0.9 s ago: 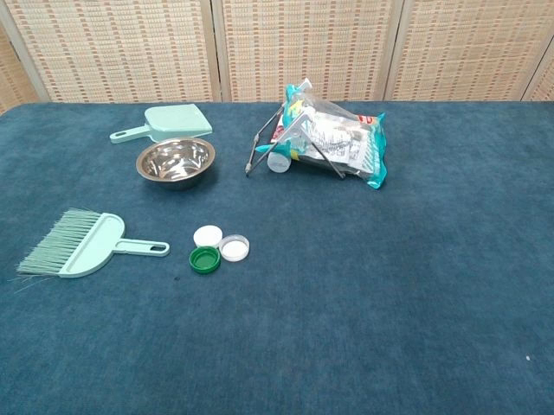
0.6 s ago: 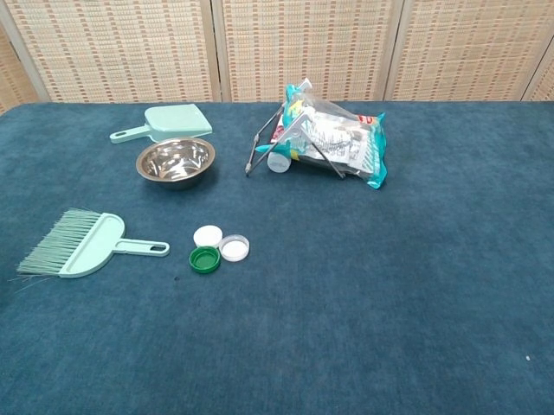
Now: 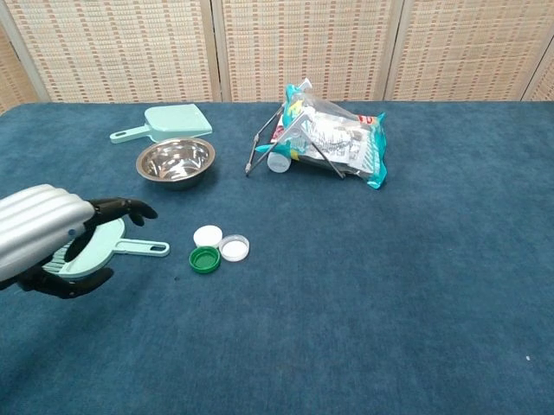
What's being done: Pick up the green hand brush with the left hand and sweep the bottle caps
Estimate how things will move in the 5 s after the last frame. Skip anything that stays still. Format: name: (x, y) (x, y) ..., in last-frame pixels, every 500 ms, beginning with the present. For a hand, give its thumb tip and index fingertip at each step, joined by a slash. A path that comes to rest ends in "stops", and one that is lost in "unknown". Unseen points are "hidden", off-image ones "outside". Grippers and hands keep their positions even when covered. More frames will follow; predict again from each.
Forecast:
green hand brush: (87, 246) (87, 246) (87, 246) (84, 248) (120, 226) (153, 216) (196, 233) (253, 251) (231, 205) (213, 213) (233, 245)
green bottle cap: (204, 259) (204, 259) (204, 259) (204, 259) (204, 259) (204, 259) (208, 262) (235, 273) (252, 281) stops
white bottle cap: (208, 237) (208, 237) (208, 237) (208, 237) (208, 237) (208, 237) hidden hidden (220, 241) (220, 241) hidden
translucent bottle cap: (234, 247) (234, 247) (234, 247) (234, 247) (234, 247) (234, 247) (241, 250) hidden (255, 247) stops
left robot hand: (112, 271)/(142, 224) (143, 260)/(160, 229) (141, 258)/(145, 236) (138, 257)/(147, 242) (159, 210)/(166, 191) (169, 180)/(171, 166) (227, 203)/(229, 190) (294, 220)/(293, 209) (266, 172)/(264, 162) (246, 182)/(244, 172) (276, 214)/(274, 205)

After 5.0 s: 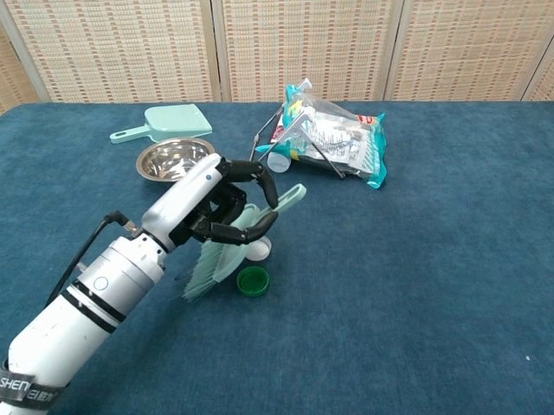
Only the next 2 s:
green hand brush: (233, 245) (276, 265) (193, 205) (115, 219) (95, 246)
green bottle cap: (253, 281) (267, 290) stops
translucent bottle cap: (256, 248) (299, 254) stops
left robot hand: (276, 214)/(274, 205) (321, 237)/(319, 227) (233, 180)/(232, 169) (161, 211)/(162, 201) (136, 241)/(171, 176)

